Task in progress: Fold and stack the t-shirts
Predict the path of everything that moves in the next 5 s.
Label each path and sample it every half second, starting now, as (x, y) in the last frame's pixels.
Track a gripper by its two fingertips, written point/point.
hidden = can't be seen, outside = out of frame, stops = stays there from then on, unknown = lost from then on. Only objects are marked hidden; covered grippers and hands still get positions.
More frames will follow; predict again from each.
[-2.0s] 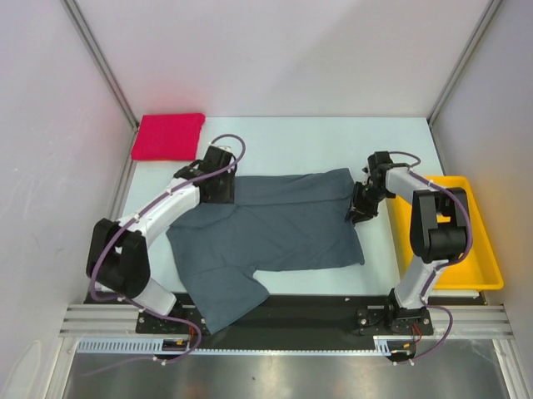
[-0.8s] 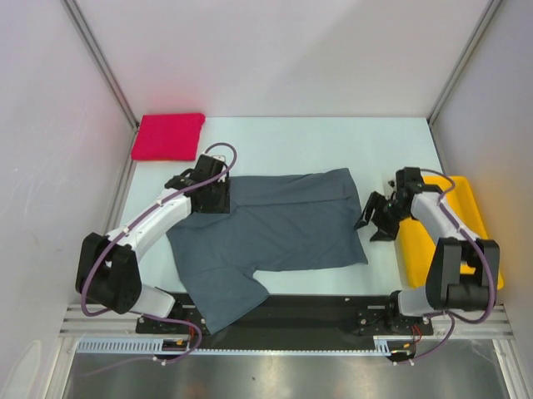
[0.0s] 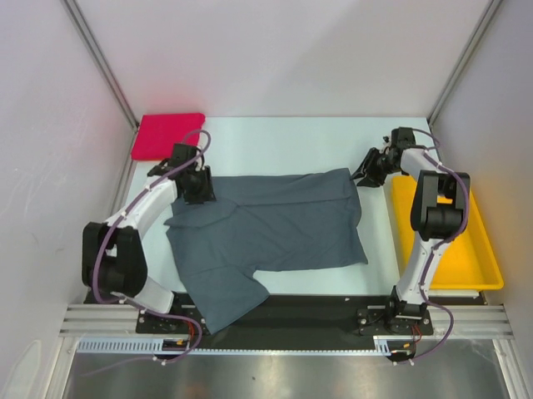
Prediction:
robot's left gripper: (205, 202)/(215, 200) (204, 194)/(213, 191) (204, 191)/(213, 188) (202, 190)/(212, 187) (201, 187)/(211, 184) (198, 187)/(207, 183) (201, 188)/(209, 184) (201, 190)/(208, 185) (204, 180)/(211, 176) (199, 171)/(211, 167) (204, 213)/(215, 212)
robot's right gripper: (351, 179)/(357, 184) (347, 185)/(355, 191) (346, 189)/(350, 192) (352, 193)/(352, 193) (357, 198)/(357, 198) (355, 170)/(363, 175) (348, 173)/(356, 177) (353, 175)/(353, 175) (355, 163)/(356, 163) (366, 161)/(378, 166) (297, 195)/(310, 199)

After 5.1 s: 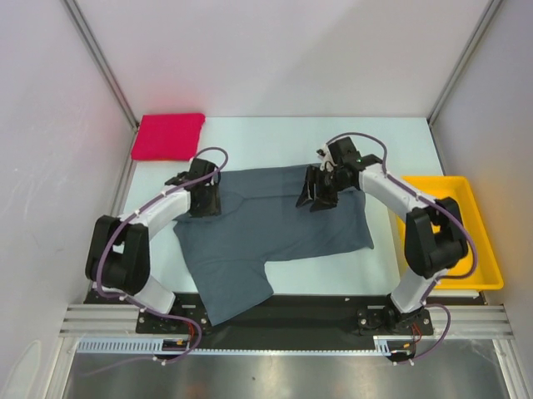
robot's left gripper: (202, 215)/(216, 214) (208, 219)/(219, 217) (215, 199)/(215, 199) (206, 185)/(218, 184) (185, 192)/(197, 188) (182, 196)/(194, 191) (180, 195)/(192, 191) (176, 203)/(183, 198) (179, 199)/(186, 195) (181, 196)/(187, 191) (187, 196)/(187, 196)
robot's right gripper: (298, 205)/(311, 209) (316, 191)/(328, 196) (295, 197)/(305, 203) (251, 187)/(256, 196) (228, 182)/(232, 188) (233, 185)/(237, 191) (229, 185)/(232, 190) stops

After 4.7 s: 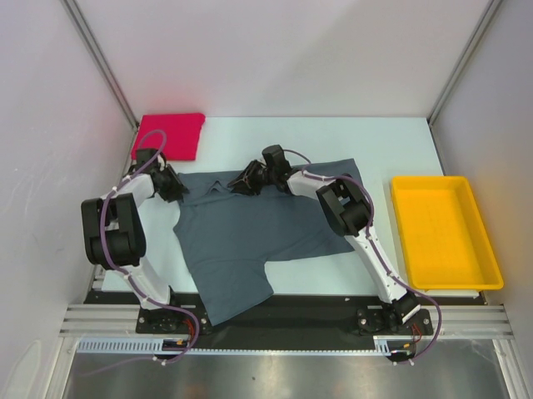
robot's left gripper: (184, 195)/(188, 192) (186, 196)/(186, 196) (182, 202)/(182, 202) (184, 225)/(184, 225) (183, 227)/(183, 227) (176, 232)/(184, 226) (171, 201)/(184, 192) (193, 186)/(209, 179) (208, 195)/(223, 190) (188, 246)/(201, 239) (190, 281)/(199, 272)
robot's right gripper: (228, 187)/(231, 191) (233, 191)/(233, 191) (242, 195)/(242, 195) (248, 217)/(248, 217) (246, 219)/(246, 219) (249, 220)/(255, 223) (316, 189)/(326, 192) (354, 221)/(364, 228) (357, 226)/(372, 237) (356, 232)/(370, 244) (350, 229)/(368, 247)

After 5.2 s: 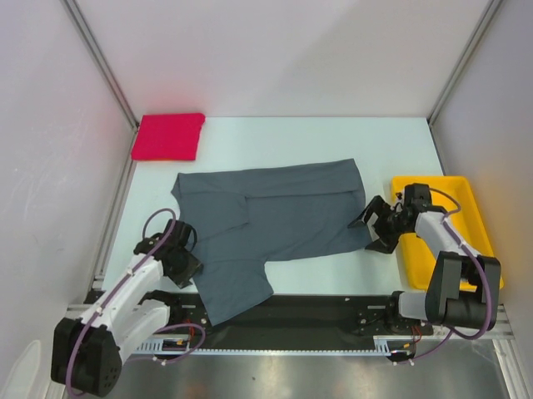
robot's left gripper: (191, 282)/(199, 273) (196, 283)/(201, 276) (197, 277)/(197, 277) (194, 264)/(194, 264) (195, 255)/(195, 255) (195, 247)/(195, 247) stops
robot's right gripper: (349, 227)/(366, 246) (353, 223)/(366, 242) (362, 239)/(369, 251) (367, 229)/(373, 242) (370, 232)/(375, 244) (370, 237)/(374, 245) (365, 238)/(369, 246) (368, 246)/(368, 246) (377, 239)/(377, 239) (370, 240)/(381, 247) (372, 249)/(381, 260)

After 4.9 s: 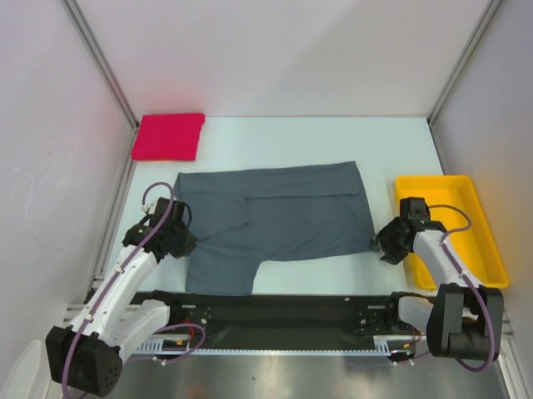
gray t-shirt: (262, 219) (262, 219) (262, 219) (263, 218) (266, 209) (265, 201) stops
robot's left gripper: (193, 246)/(193, 246) (193, 247)/(193, 247) (194, 246)/(194, 246) (193, 245)/(193, 245) (191, 214)/(191, 214) (186, 202)/(186, 202) (191, 198)/(191, 198) (194, 190)/(194, 190) (191, 192)/(191, 192) (179, 195)/(194, 188) (180, 226)/(192, 218)
robot's right gripper: (371, 246)/(381, 257) (373, 249)/(379, 259) (375, 243)/(382, 253) (377, 248)/(377, 248) (376, 219)/(376, 219) (367, 204)/(367, 204) (365, 201)/(365, 201) (364, 199)/(365, 200) (363, 197)/(364, 197) (362, 190)/(375, 198) (358, 204)/(372, 214)

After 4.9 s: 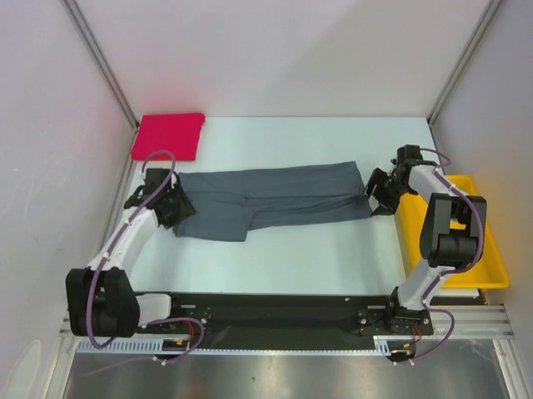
robot's left gripper: (180, 221)/(193, 213) (177, 231)/(183, 226) (179, 236)/(187, 228) (172, 239)/(183, 228) (175, 239)/(184, 229) (178, 231)/(178, 231) (171, 236)/(179, 228) (174, 230)/(184, 222) (178, 233)/(187, 226) (181, 234)/(190, 226) (183, 238)/(191, 231)
robot's right gripper: (358, 203)/(372, 213) (357, 207)/(370, 218) (359, 209)/(369, 219) (358, 212)/(369, 222) (358, 212)/(369, 222) (367, 216)/(367, 216) (368, 216)/(375, 220) (333, 203)/(346, 208) (257, 228)/(265, 232) (242, 234)/(249, 238) (241, 235)/(246, 238)

